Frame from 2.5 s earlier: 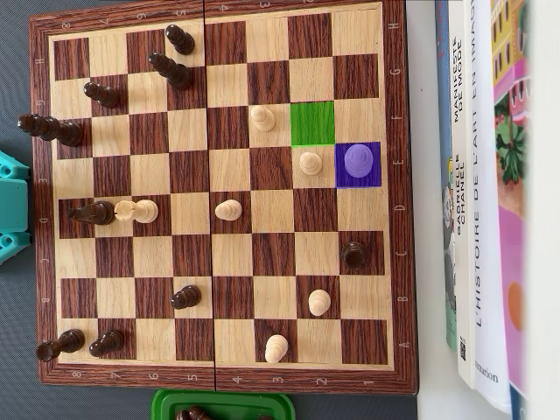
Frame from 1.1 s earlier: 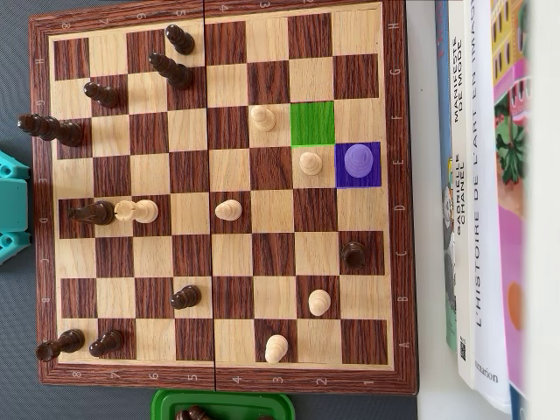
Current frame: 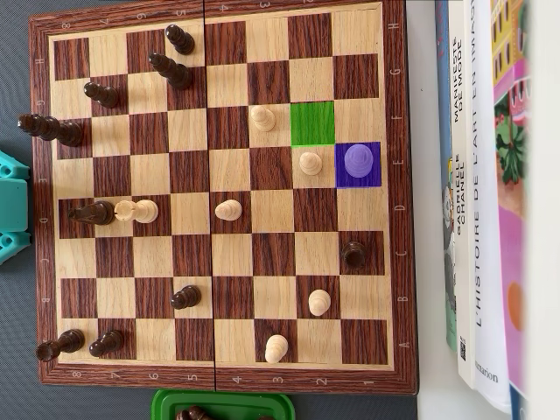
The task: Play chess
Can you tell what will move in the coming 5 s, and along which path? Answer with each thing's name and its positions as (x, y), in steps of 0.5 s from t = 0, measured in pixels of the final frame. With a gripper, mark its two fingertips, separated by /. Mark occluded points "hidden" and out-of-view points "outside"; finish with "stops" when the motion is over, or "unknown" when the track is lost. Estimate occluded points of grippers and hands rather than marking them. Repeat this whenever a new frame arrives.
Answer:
gripper: outside outside outside outside outside (167, 108)/(169, 135) (223, 111)/(225, 132) (282, 116)/(283, 144) (344, 118)/(343, 146) (372, 122)/(369, 148) (368, 130)/(365, 154)

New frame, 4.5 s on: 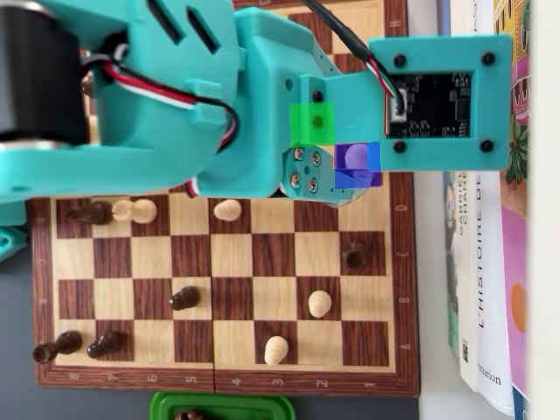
white chess king: (359, 161) (359, 161) (359, 161) (359, 161) (359, 161) (353, 157) (346, 151) (338, 146) (326, 134) (312, 121) (297, 108)
gripper: (372, 122)/(369, 148) (368, 130)/(365, 154) (366, 133)/(363, 156) (372, 134)/(369, 157) (370, 137)/(367, 159) (369, 137)/(368, 147) (370, 137)/(368, 147) (367, 126)/(366, 137) (312, 96)/(312, 106) (307, 90)/(306, 99) (305, 91)/(305, 100)

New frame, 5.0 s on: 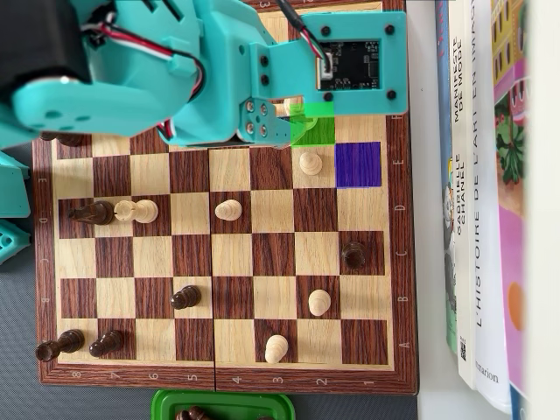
gripper: (305, 91)/(305, 100) (305, 91)/(305, 100) (306, 91)/(305, 106) (306, 90)/(305, 106) (308, 65)/(308, 84) (235, 136)/(234, 158) (157, 197)/(156, 219) (151, 196)/(151, 220) (129, 193)/(129, 218) (67, 188)/(68, 218) outside

